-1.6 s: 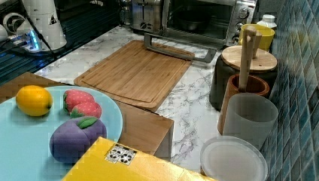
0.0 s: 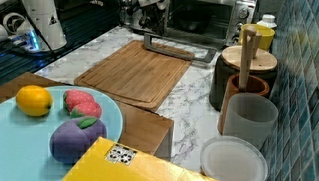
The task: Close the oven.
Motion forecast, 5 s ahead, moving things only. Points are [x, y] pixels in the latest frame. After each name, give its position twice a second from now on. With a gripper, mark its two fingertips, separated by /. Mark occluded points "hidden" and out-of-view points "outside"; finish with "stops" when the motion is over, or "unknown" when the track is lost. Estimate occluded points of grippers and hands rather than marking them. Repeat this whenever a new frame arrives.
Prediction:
toaster oven door: [185, 44] [185, 44] [185, 44] [185, 44] [185, 44] [185, 43] [185, 43] [187, 37] [192, 28] [196, 20] [199, 15]
robot gripper: [144, 26]/[156, 30] [153, 38]/[163, 42] [162, 50]/[169, 53] [159, 46]/[167, 48] [160, 46]/[167, 47] [162, 46]/[169, 48] [163, 47]/[170, 48] [166, 38]/[173, 39] outside outside outside

